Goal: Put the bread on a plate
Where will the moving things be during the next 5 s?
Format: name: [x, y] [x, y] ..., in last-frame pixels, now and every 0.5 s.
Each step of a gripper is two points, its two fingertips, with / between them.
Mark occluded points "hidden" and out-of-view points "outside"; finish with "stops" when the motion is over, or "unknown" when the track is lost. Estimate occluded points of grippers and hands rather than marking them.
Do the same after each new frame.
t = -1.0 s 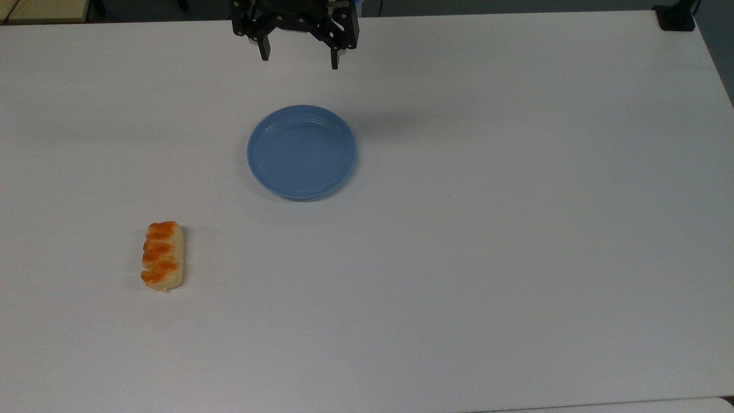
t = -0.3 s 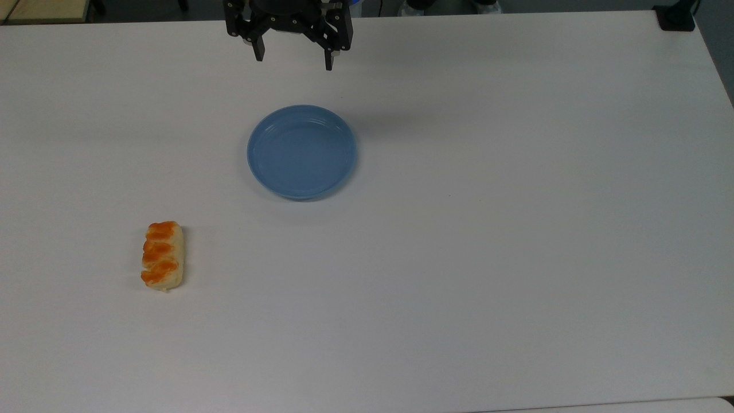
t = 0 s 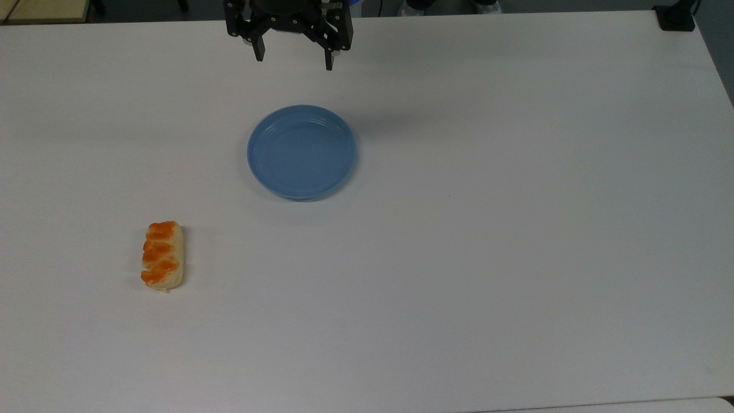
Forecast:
gripper: [263, 56]/[327, 64] [263, 58]/[327, 65] [248, 91]/[311, 95] [199, 140]/[260, 146] [135, 171]/[194, 182] [111, 199]/[169, 212] [125, 232]/[180, 243] [127, 242]/[182, 252] [136, 247]/[187, 258] [148, 253]/[177, 259] [142, 254]/[173, 260]

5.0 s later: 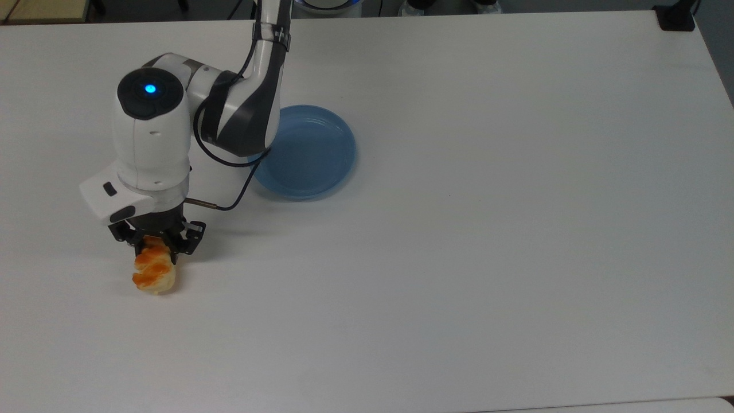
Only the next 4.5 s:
golden-brown bread roll: [155, 259] [144, 238] [195, 214] [263, 193] [288, 209] [261, 221] [251, 243] [254, 238] stops
gripper: [143, 254]/[173, 260] [128, 232]/[163, 238] [166, 210]/[204, 214] [246, 189]/[284, 189] [294, 160]/[333, 159] [298, 141]/[338, 140] [298, 140]/[338, 138] [289, 131]/[341, 129] [275, 122]/[328, 121] [253, 105]/[309, 111]

